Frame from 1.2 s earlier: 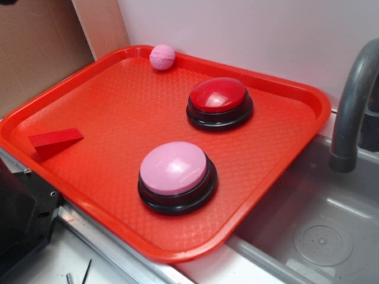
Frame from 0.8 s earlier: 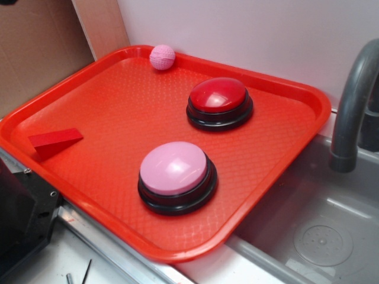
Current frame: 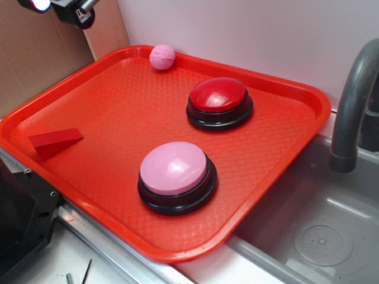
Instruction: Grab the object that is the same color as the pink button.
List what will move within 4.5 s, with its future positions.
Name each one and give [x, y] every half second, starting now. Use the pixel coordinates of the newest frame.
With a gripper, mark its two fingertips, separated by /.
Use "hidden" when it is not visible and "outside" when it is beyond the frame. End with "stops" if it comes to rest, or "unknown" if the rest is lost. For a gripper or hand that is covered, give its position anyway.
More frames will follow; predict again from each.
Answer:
pink textured ball: [162, 57] [162, 57] [162, 57] [162, 57] [162, 57] [162, 57] [160, 58] [146, 56] [112, 49] [87, 38]
robot's right gripper: [53, 9]/[88, 21] [67, 38]/[102, 46] [103, 50]/[135, 55] [128, 49]/[159, 53] [141, 62]/[171, 66] [150, 62]/[179, 70] [153, 63]/[177, 71] [144, 64]/[160, 67] [99, 56]/[115, 57] [77, 45]/[94, 46]

